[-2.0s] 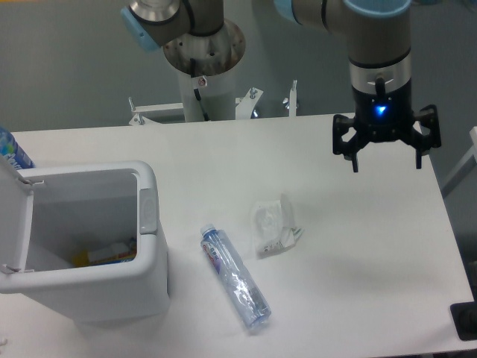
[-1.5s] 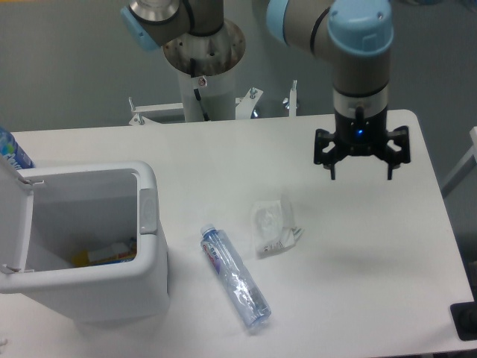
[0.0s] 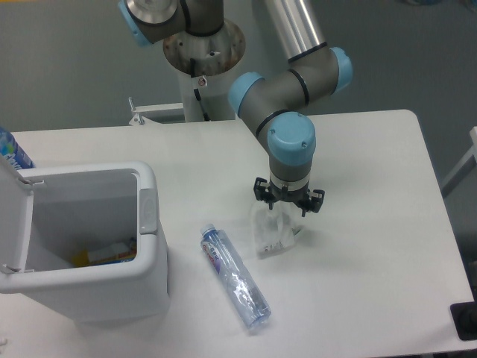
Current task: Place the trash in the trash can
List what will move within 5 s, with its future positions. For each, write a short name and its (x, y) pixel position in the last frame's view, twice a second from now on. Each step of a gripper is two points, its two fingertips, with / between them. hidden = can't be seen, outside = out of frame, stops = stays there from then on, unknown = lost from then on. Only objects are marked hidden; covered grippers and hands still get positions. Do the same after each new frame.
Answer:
crumpled white plastic wrapper: (276, 227) (280, 227) (315, 229) (337, 250) (331, 259) (259, 246) (139, 223) (57, 211) (110, 245) (113, 253) (114, 254)
gripper: (303, 211)/(274, 205) (294, 211)/(294, 211) (333, 212)/(333, 212) (360, 229)/(360, 229) (358, 230)/(358, 230) (298, 216)/(298, 216) (175, 198)/(175, 198) (87, 185)/(87, 185) (111, 190)/(50, 176) (165, 193)/(103, 186) (288, 244)/(236, 251)

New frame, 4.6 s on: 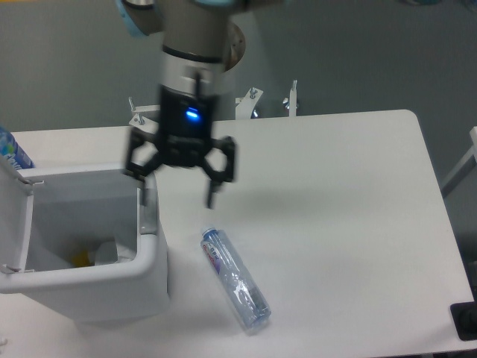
clear plastic water bottle: (236, 278) (236, 278) (236, 278) (236, 278) (236, 278) (236, 276) (236, 274) (238, 272) (242, 270) (272, 265) (305, 264)
gripper: (203, 199)/(143, 196) (298, 249)/(248, 258) (318, 278)/(275, 293) (294, 299)/(253, 313) (279, 306)/(239, 318) (278, 309)/(238, 321) (270, 312)/(244, 320) (267, 311)/(244, 318) (269, 310)/(247, 316) (298, 303)/(274, 308) (354, 306)/(326, 312)

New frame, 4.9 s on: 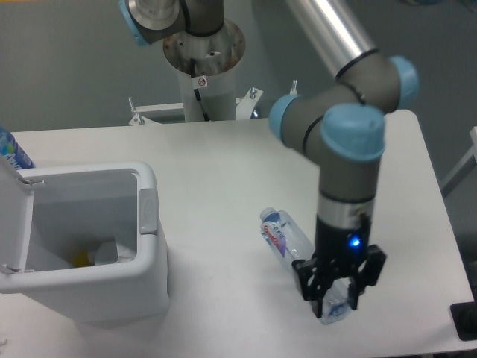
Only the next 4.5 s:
clear plastic water bottle: (306, 266) (297, 247) (229, 230) (125, 230) (87, 234) (92, 233) (98, 232) (94, 232) (83, 233) (72, 235)
gripper: (348, 307)/(321, 313) (371, 290)/(335, 294) (283, 266)/(239, 263) (135, 274)/(94, 265) (74, 285)/(35, 272) (46, 290)/(11, 275) (53, 287)/outside (116, 271)/(48, 245) (302, 250)/(229, 247) (386, 226)/(320, 229)

